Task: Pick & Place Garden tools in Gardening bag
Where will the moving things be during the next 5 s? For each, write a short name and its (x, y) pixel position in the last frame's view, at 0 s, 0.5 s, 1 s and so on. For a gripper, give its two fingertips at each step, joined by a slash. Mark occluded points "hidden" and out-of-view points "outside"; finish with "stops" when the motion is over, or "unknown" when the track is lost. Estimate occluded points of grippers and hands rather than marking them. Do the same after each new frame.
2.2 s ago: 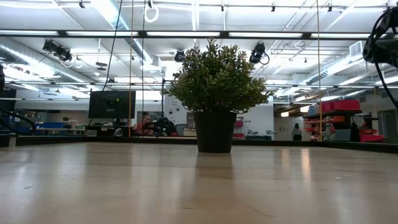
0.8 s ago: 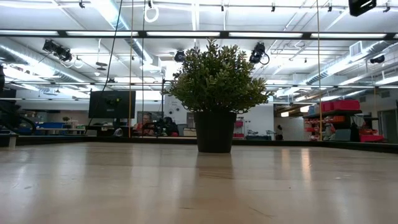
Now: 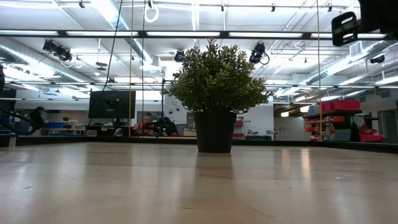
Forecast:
robot's right gripper: outside (351, 24)/(351, 24) (339, 35)/(339, 35) (320, 61)/(320, 61) (314, 76)/(314, 76) (316, 78)/(315, 78) (327, 72)/(326, 73) (318, 70)/(319, 71) (317, 70)/(318, 71) (304, 48)/(303, 49) (316, 32)/(315, 33)

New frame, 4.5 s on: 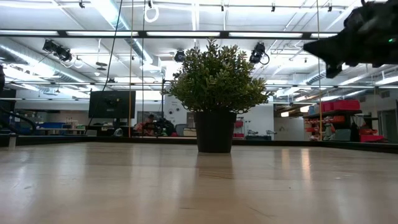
robot's left gripper: outside outside outside outside outside outside outside outside (115, 29)/(115, 29) (99, 47)/(99, 47) (95, 49)/(94, 48)
robot's right gripper: (304, 48)/(303, 49) (316, 32)/(315, 33) (313, 49)/(312, 50) (320, 52)/(318, 53) stops

